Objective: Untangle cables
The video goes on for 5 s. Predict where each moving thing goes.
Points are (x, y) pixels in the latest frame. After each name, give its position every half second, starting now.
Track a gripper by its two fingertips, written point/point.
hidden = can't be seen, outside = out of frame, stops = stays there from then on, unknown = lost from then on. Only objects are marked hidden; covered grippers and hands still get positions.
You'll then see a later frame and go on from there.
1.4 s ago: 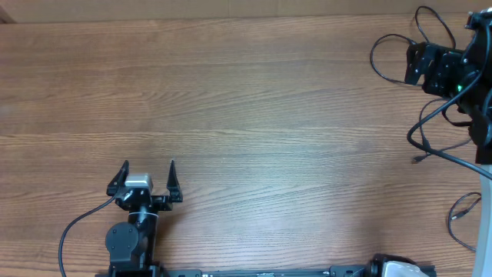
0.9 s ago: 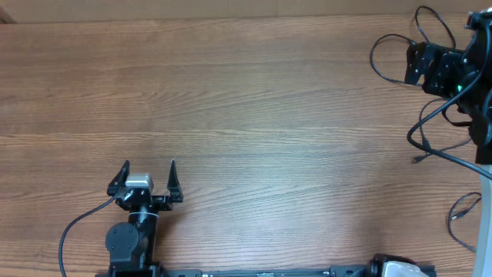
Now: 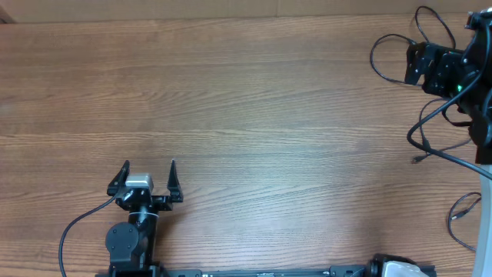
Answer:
robot's right gripper: (412, 51)/(462, 61) (411, 53)/(461, 62) (397, 59)/(441, 68) (376, 100)/(415, 102) (365, 132)/(399, 132) (361, 142)/(395, 144) (351, 157)/(389, 155) (353, 157)/(395, 151) stops

